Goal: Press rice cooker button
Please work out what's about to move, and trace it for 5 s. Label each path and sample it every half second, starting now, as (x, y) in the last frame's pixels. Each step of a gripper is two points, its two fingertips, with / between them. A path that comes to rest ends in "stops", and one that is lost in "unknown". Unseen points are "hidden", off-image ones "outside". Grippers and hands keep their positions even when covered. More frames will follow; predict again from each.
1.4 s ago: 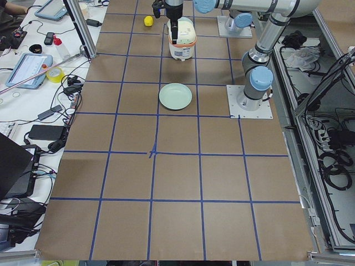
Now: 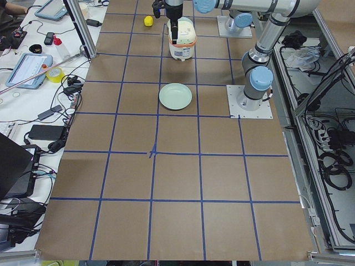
right gripper: (177, 12)/(177, 10) (177, 11)/(177, 10) (177, 11)/(177, 10) (178, 12)/(178, 11) (179, 13)/(179, 12) (180, 16)/(180, 16) (182, 21)/(181, 21) (182, 23)/(182, 23) (182, 22)/(181, 22) (180, 17)/(180, 17) (180, 14)/(180, 14)

